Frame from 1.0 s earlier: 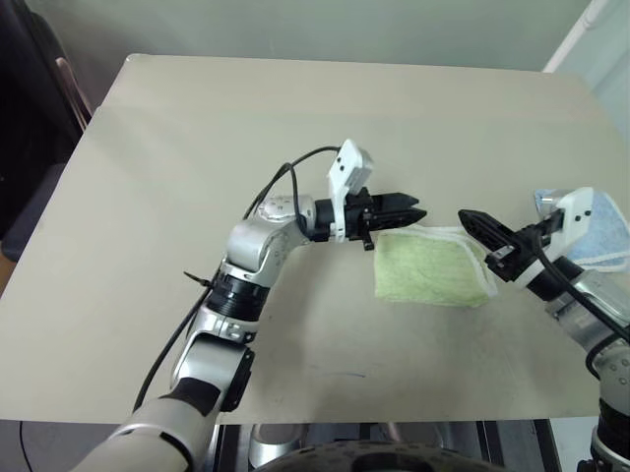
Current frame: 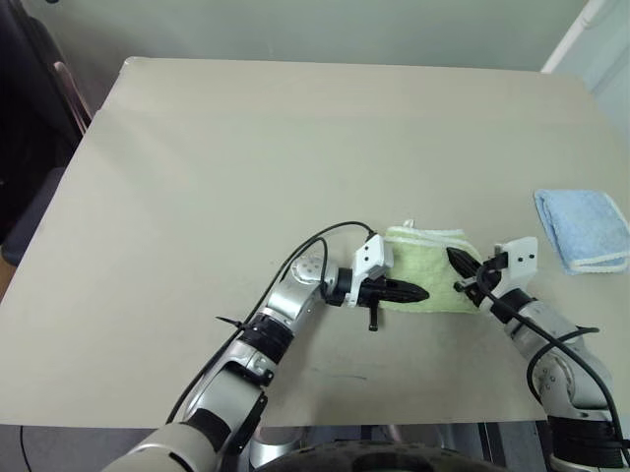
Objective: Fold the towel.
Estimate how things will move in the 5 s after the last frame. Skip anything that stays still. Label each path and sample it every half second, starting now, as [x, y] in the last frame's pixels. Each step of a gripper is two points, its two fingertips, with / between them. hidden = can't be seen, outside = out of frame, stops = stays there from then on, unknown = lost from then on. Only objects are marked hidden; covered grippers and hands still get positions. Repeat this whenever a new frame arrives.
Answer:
light green towel: [433, 270] [433, 270] [433, 270] [433, 270] [436, 270] [451, 271] [455, 270] [415, 243] [348, 202] [281, 160] [230, 143]
left gripper: [427, 293]/[430, 296] [415, 281]/[416, 284] [400, 269]/[399, 272] [392, 272]/[389, 274] [407, 271]/[399, 278] [445, 275]/[425, 284] [441, 275]/[432, 279] [396, 251]/[392, 254] [329, 213]/[326, 216] [262, 174]/[260, 179] [217, 157]/[218, 163]
right gripper: [446, 250]/[448, 247] [444, 253]/[455, 245] [442, 254]/[464, 238] [442, 254]/[471, 232] [442, 259]/[475, 238] [441, 258]/[474, 236] [467, 260]/[502, 243] [482, 256]/[518, 242] [470, 248]/[505, 232] [459, 239]/[493, 222] [449, 234]/[480, 216]

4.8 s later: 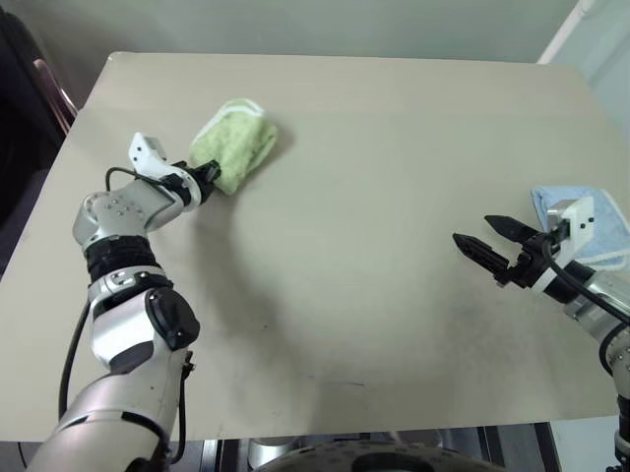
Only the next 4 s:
light green towel: [233, 146] [225, 139] [157, 141] [127, 161] [115, 179] [112, 187] stops
left gripper: [219, 163]/[219, 169] [214, 148]/[215, 154] [159, 144]/[161, 149] [133, 167]/[135, 173] [127, 195]/[128, 200] [135, 200]/[133, 212] [143, 213]/[144, 219] [220, 198]/[251, 219] [304, 199]/[321, 246]
right gripper: [453, 234]/[484, 217] [444, 233]/[474, 214] [439, 232]/[468, 212] [433, 231]/[461, 211] [428, 233]/[456, 213] [427, 236]/[454, 215] [425, 236]/[454, 214] [433, 241]/[463, 218] [435, 239]/[466, 208]

